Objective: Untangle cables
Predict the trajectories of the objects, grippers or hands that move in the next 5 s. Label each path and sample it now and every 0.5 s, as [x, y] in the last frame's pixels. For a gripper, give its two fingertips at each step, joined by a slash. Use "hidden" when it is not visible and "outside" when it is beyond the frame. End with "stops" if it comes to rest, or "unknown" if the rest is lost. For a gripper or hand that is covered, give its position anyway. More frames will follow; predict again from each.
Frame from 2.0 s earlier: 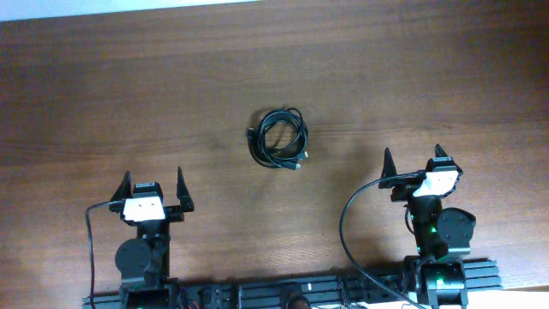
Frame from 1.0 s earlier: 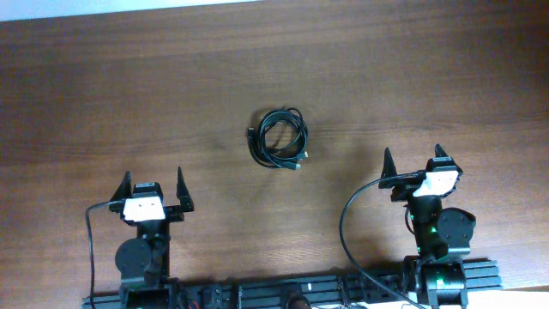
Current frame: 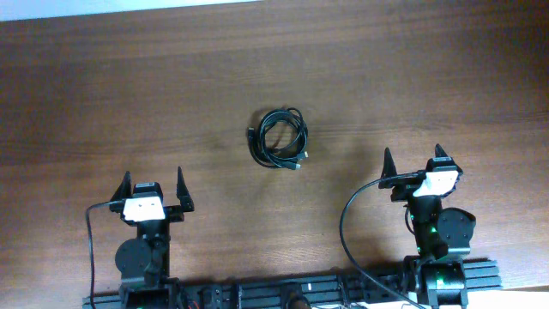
robot's left gripper: [132, 173]/[180, 170] [132, 173]/[180, 170] [132, 173]/[180, 170] [132, 173]/[180, 170] [132, 173]/[180, 170] [132, 173]/[180, 170] [132, 173]/[180, 170] [133, 163]/[184, 164] [105, 169]/[170, 176] [106, 179]/[170, 186] [120, 174]/[182, 187]
robot's right gripper: [388, 150]/[433, 147] [388, 150]/[433, 147] [388, 150]/[433, 147] [388, 150]/[433, 147] [388, 150]/[433, 147] [388, 150]/[433, 147] [388, 150]/[433, 147] [398, 140]/[448, 137] [408, 138]/[465, 130] [428, 140]/[494, 129] [391, 180]/[443, 157]

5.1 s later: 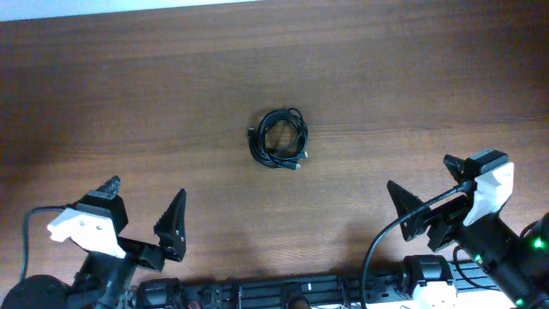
short black cable: [280, 137] [280, 137] [280, 137] [280, 137] [280, 137] [280, 137] [280, 137] [276, 137] [271, 134] [279, 126] [290, 123]
thick black cable: [277, 140] [277, 140] [277, 140] [277, 140] [277, 140] [277, 140] [277, 140] [273, 139] [268, 137] [278, 130] [291, 127]
thin black cable: [279, 138] [279, 138] [279, 138] [279, 138] [279, 138] [279, 138] [279, 138] [275, 138] [270, 136] [278, 127] [289, 123]
robot's left gripper: [124, 177]/[184, 190] [149, 183]/[204, 206] [145, 169]/[202, 197] [145, 166]/[198, 188] [146, 167]/[198, 187] [147, 167]/[198, 187] [147, 166]/[197, 186] [147, 166]/[196, 185] [147, 166]/[196, 185] [135, 175]/[187, 185] [160, 180]/[209, 198]
robot's right gripper: [389, 182]/[440, 158] [367, 204]/[406, 159] [351, 157]/[372, 126] [328, 134]/[361, 126] [301, 136]/[330, 128] [292, 125]/[316, 121] [297, 120]/[315, 120] [292, 123]/[302, 124] [293, 125]/[295, 125] [289, 118]/[289, 118] [296, 110]/[297, 110]

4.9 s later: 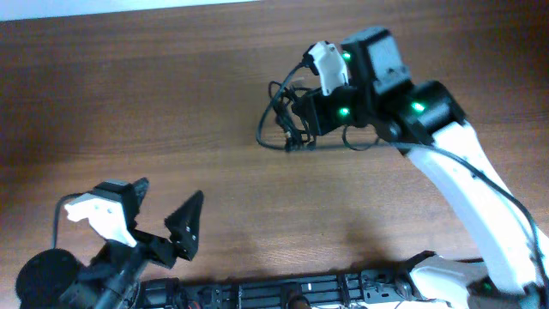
short black cable: [293, 118] [279, 143] [265, 169] [251, 195] [245, 179] [250, 176] [238, 172] [226, 179] stops
thick black cable: [293, 122] [283, 150] [272, 178] [261, 206] [258, 195] [269, 195] [266, 196] stops
thin black cable: [291, 118] [281, 145] [270, 173] [260, 201] [259, 189] [270, 195] [263, 197] [256, 198] stops
robot's left gripper: [150, 179]/[201, 192] [169, 182]/[214, 200] [187, 176]/[219, 204] [209, 153]/[225, 173] [219, 156]/[221, 158] [213, 154]/[214, 156] [187, 115]/[191, 117] [179, 94]/[195, 106] [195, 112]/[210, 128] [126, 105]/[147, 112] [107, 119]/[128, 119]
robot's right gripper: [294, 109]/[294, 109] [300, 121]/[300, 121] [287, 146]/[287, 146] [263, 187]/[263, 187] [259, 176]/[262, 170] [284, 139]/[290, 135] [305, 147]/[315, 140] [291, 149]/[304, 135] [250, 173]/[261, 159] [215, 176]/[226, 161] [194, 182]/[206, 168]

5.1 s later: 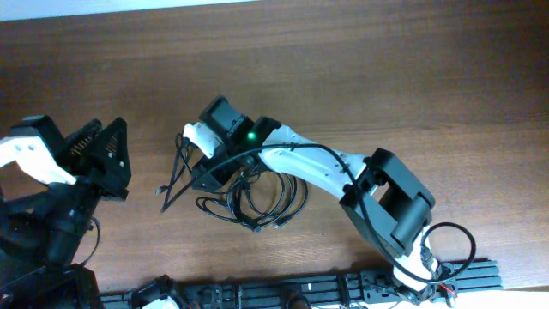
short black cable: [223, 179] [223, 179] [222, 179] [223, 169] [227, 145] [231, 121] [238, 98] [238, 87] [227, 86] [232, 99] [232, 96]
thick black cable: [264, 196] [264, 196] [263, 197] [257, 193] [248, 178] [239, 164] [231, 149] [230, 143] [232, 146] [242, 151] [246, 158]
thin black cable: [256, 198] [256, 198] [255, 200] [251, 195] [247, 179] [242, 163] [241, 155] [242, 152] [243, 158] [250, 166] [255, 172]
robot's left gripper: [107, 120]/[127, 119] [106, 122]/[128, 121] [106, 122]/[128, 121] [108, 122]/[129, 121] [116, 134]/[139, 131] [131, 148]/[156, 147] [145, 153]/[175, 160] [182, 162]/[205, 188] [209, 150]/[219, 179] [237, 103]/[257, 123] [267, 106]/[287, 126]
robot's right gripper: [190, 186]/[203, 172] [195, 177]/[203, 169] [190, 181]/[199, 173] [195, 178]/[195, 178] [214, 140]/[214, 140] [214, 90]/[214, 90] [220, 18]/[220, 18] outside [212, 9]/[212, 9] [219, 37]/[219, 37] [221, 36]/[221, 36]

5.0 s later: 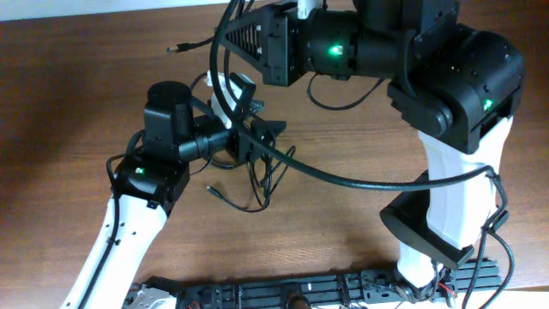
short black cable: [232, 96] [265, 98] [253, 97] [241, 101] [225, 101] [202, 107] [205, 114] [208, 120] [203, 114] [204, 114] hidden
thick black cable: [246, 158] [251, 159] [255, 161] [257, 159] [254, 162] [256, 168] [253, 173] [250, 177] stops
thin black cable: [255, 172] [259, 173] [258, 172] [262, 170] [262, 174] [263, 179] [259, 181] [255, 183] stops
robot's left gripper: [267, 106]/[287, 126] [238, 111]/[258, 130] [280, 122]/[295, 148] [271, 115]/[284, 131] [273, 108]/[277, 112] [272, 119]/[272, 119] [195, 78]/[195, 78] [209, 51]/[209, 51] [217, 51]/[217, 51] [215, 49]/[215, 49] [224, 63]/[229, 66]
robot's right gripper: [221, 36]/[221, 36] [263, 19]/[263, 19] [230, 45]/[230, 45] [223, 57]/[223, 57] [213, 72]/[213, 72] [233, 60]/[273, 51] [309, 17]/[354, 14] [291, 47]/[325, 30] [251, 82]/[267, 62] [233, 87]/[233, 87] [243, 11]/[243, 11]

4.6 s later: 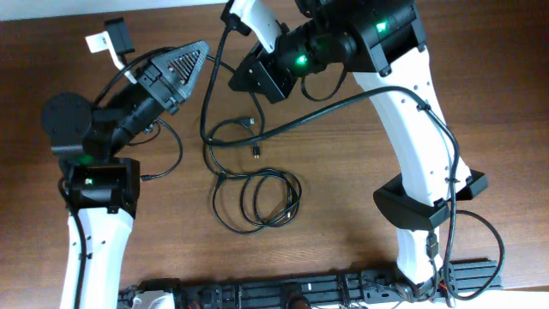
short black cable: [204, 112] hidden hidden hidden [515, 82] stops
robot's left gripper: [213, 48]/[214, 48] [227, 68]/[231, 71] [235, 82]/[238, 87] [239, 92]/[241, 99] [242, 101]/[243, 109] [242, 102]/[243, 109] [223, 91]/[225, 98] [200, 99]/[203, 98] [172, 162]/[181, 159] [183, 174]/[192, 172] [172, 178]/[216, 168]
robot's right gripper: [231, 82]/[231, 82] outside outside outside outside outside outside [316, 33]/[354, 25] [266, 70]/[308, 49] [304, 103]/[356, 69] [316, 138]/[366, 114]

